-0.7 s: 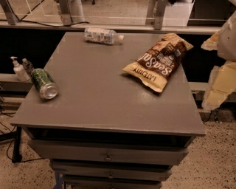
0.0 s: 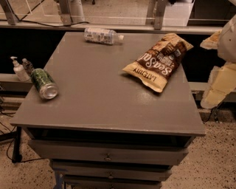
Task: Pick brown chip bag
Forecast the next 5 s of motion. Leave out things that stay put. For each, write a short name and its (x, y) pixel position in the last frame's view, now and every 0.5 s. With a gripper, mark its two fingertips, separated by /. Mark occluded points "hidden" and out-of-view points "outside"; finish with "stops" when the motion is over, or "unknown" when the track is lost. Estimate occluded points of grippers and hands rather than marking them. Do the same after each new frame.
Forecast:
brown chip bag: (159, 62) (159, 62) (159, 62) (159, 62) (159, 62) (153, 58) (147, 55) (143, 54) (142, 51) (143, 42) (144, 31)
robot gripper: (201, 45)/(204, 106) (191, 41)/(195, 97) (182, 37)/(185, 89) (167, 34)/(173, 82) (157, 34)/(165, 78) (152, 38)/(158, 71) (147, 42)/(151, 63) (144, 45)/(146, 53) (143, 42)/(145, 50) (144, 33)/(145, 41) (145, 22)/(147, 30)

